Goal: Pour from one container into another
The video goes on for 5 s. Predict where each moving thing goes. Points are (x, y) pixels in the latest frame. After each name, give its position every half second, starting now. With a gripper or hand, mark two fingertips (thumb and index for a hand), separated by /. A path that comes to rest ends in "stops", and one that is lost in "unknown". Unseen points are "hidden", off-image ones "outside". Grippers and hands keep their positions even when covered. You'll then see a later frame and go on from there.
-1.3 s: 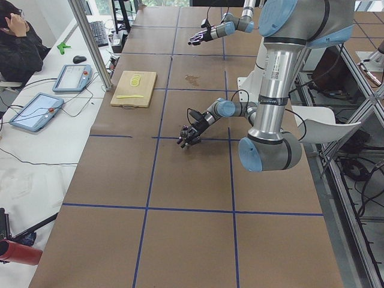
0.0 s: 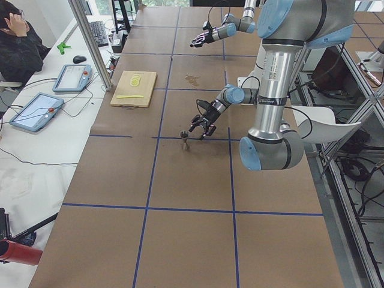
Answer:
human hand on the left: (5, 18)/(11, 14) (4, 19)/(8, 14) (2, 21)/(5, 15) (1, 22)/(2, 15) (1, 22)/(2, 15) (1, 22)/(1, 15) (1, 22)/(1, 15) (1, 22)/(2, 16) (2, 21)/(5, 14) (3, 20)/(9, 13) (7, 19)/(13, 13)
robot's left gripper: (200, 139)/(191, 132) (205, 131)/(197, 123) (206, 125)/(198, 117) (204, 122)/(196, 114) (202, 121)/(195, 113) (202, 120)/(194, 112) (201, 119)/(193, 111) (200, 119)/(193, 110) (200, 117)/(193, 109) (200, 113)/(193, 104) (201, 109)/(195, 100)
robot's right gripper: (191, 46)/(192, 42) (193, 48)/(194, 45) (193, 49)/(194, 45) (193, 50)/(195, 46) (193, 50)/(195, 47) (194, 52)/(197, 45) (195, 52)/(197, 45) (196, 50)/(198, 43) (198, 49)/(201, 42) (204, 47)/(205, 40) (212, 46)/(213, 39)

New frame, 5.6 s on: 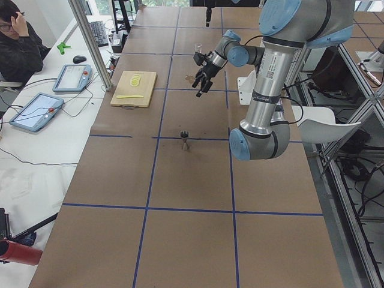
human hand on the right: outside outside outside outside outside outside (29, 19)/(32, 15) (31, 20)/(34, 16) (35, 20)/(39, 17) (40, 21)/(43, 18) (37, 21)/(40, 17)
robot's left gripper: (197, 97)/(193, 88) (182, 90)/(183, 82) (152, 100)/(160, 92) (123, 147)/(136, 135) (138, 194)/(151, 176) (151, 227)/(162, 207) (150, 224)/(160, 203) (153, 211)/(158, 190) (158, 210)/(162, 188) stops
robot's right gripper: (208, 27)/(208, 22) (200, 17)/(199, 13) (190, 10)/(187, 4) (188, 7)/(185, 3) (190, 5)/(188, 1) (191, 6)/(190, 2) (192, 7)/(191, 3) (193, 6)/(193, 2) (194, 6)/(194, 2) (197, 6)/(197, 2) (198, 4)/outside

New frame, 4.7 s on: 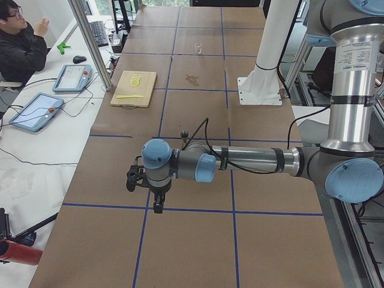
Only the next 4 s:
human hand on the left: outside outside outside outside outside (5, 22)/(10, 18) (3, 24)/(3, 19) (2, 27)/(1, 23) (1, 30)/(1, 26)
human hand on the right: (41, 21)/(45, 18) (33, 21)/(37, 17) (26, 21)/(28, 16) (20, 20)/(22, 15) (20, 19)/(22, 14) (20, 18)/(21, 14) (17, 18)/(18, 14) (29, 29)/(31, 28) (44, 43)/(47, 44)

